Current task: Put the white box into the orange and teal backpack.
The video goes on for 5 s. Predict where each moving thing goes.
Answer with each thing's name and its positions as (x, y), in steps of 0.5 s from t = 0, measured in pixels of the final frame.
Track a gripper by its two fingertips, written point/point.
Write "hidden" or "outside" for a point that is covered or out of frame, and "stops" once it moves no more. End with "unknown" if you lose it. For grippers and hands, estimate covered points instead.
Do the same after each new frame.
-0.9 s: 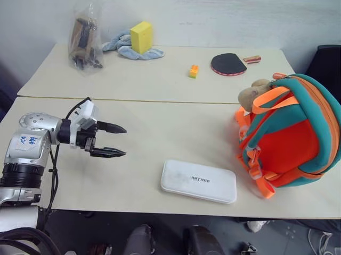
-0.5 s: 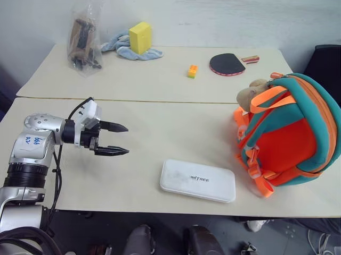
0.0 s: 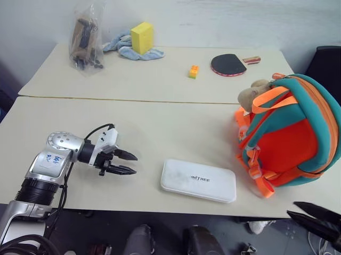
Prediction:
white box: (198, 181) (198, 181) (194, 179) (189, 178) (186, 176) (186, 166) (174, 141) (168, 116) (162, 103) (174, 100) (190, 98)
orange and teal backpack: (290, 131) (290, 131) (287, 126) (285, 125) (290, 128) (292, 129) (285, 125) (293, 118) (294, 118) (288, 126) (279, 137)
beige plush zipper charm: (255, 96) (255, 96) (253, 92) (251, 91) (256, 94) (258, 95) (251, 92) (255, 87) (259, 83) (249, 102) (237, 127)
left gripper: (138, 159)/(136, 172) (151, 167)/(148, 172) (154, 169)/(151, 171) (152, 169)/(148, 171) (165, 172)/(159, 173) (175, 162)/(170, 164) (158, 137)/(154, 140) (152, 115)/(148, 118) (148, 103)/(145, 107) (157, 101)/(154, 103) (170, 100)/(166, 102)
right gripper: (287, 211)/(293, 202) (249, 193)/(252, 190) (232, 183)/(233, 181) (225, 185)/(227, 183) (222, 186)/(223, 184) (223, 184)/(228, 182) (232, 174)/(249, 165) (237, 122)/(259, 117) (239, 108)/(252, 105) (249, 131)/(256, 128) (261, 160)/(264, 156)

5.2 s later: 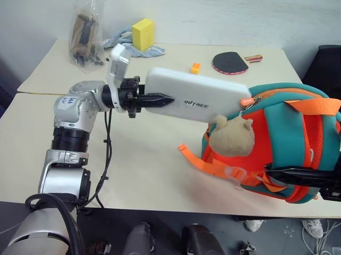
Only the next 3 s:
white box: (197, 97) (207, 115) hidden hidden hidden hidden hidden
orange and teal backpack: (276, 141) (276, 142) (267, 139) (271, 140) (271, 140) (269, 144) (268, 145)
beige plush zipper charm: (232, 137) (226, 141) (204, 126) (206, 111) (204, 111) (190, 116) (186, 141)
left gripper: (175, 99)/(171, 101) (196, 117)/(192, 118) (213, 118)/(209, 128) (185, 92)/(184, 116) (208, 99)/(208, 124) (191, 108)/(190, 120) (189, 135)/(186, 145)
right gripper: (265, 172)/(267, 168) (257, 172)/(259, 168) (238, 170)/(240, 166) (237, 171)/(240, 166) (236, 170)/(238, 166) (235, 173)/(237, 169) (238, 173)/(241, 169)

